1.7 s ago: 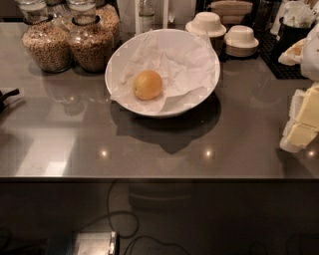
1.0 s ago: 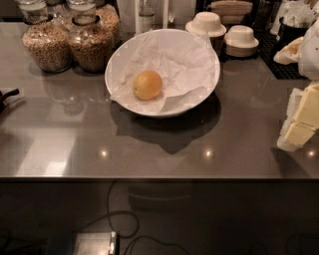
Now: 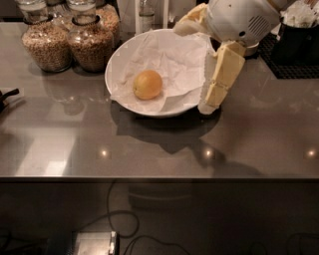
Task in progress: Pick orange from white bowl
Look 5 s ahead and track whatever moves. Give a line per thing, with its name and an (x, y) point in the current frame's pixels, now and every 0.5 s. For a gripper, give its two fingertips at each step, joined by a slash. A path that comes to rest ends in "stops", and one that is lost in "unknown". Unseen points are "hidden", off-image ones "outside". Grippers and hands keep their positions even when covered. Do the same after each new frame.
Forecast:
robot gripper: (205, 111)/(175, 31) (172, 99)/(149, 26) (161, 97)/(144, 28) (161, 99)/(149, 34) (159, 93)/(154, 36) (157, 86)/(158, 37) (156, 92)/(159, 46) (154, 98)/(157, 59) (151, 91)/(154, 65) (151, 88)/(152, 67) (152, 97)/(153, 67)

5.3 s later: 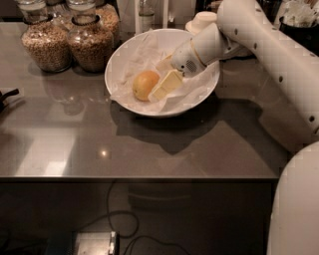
orange: (147, 86) (148, 85) (149, 85) (149, 84) (149, 84) (149, 84) (150, 85) (153, 79) (163, 59) (180, 47) (190, 49)
robot gripper: (152, 100)/(157, 68) (152, 99)/(158, 70) (151, 98)/(158, 70) (146, 98)/(153, 71) (141, 98)/(149, 72) (139, 99)/(146, 74) (140, 100)/(147, 76) (143, 95)/(150, 70) (152, 78)/(159, 50) (166, 70)/(176, 32) (177, 79)/(185, 25)

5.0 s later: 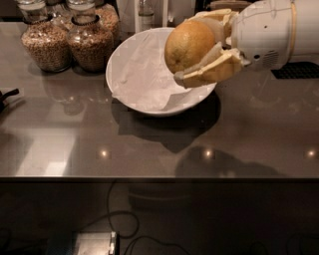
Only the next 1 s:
orange: (190, 49) (193, 78) (195, 107)
robot gripper: (177, 79)/(185, 25) (180, 116)/(179, 48) (184, 152)/(173, 71)

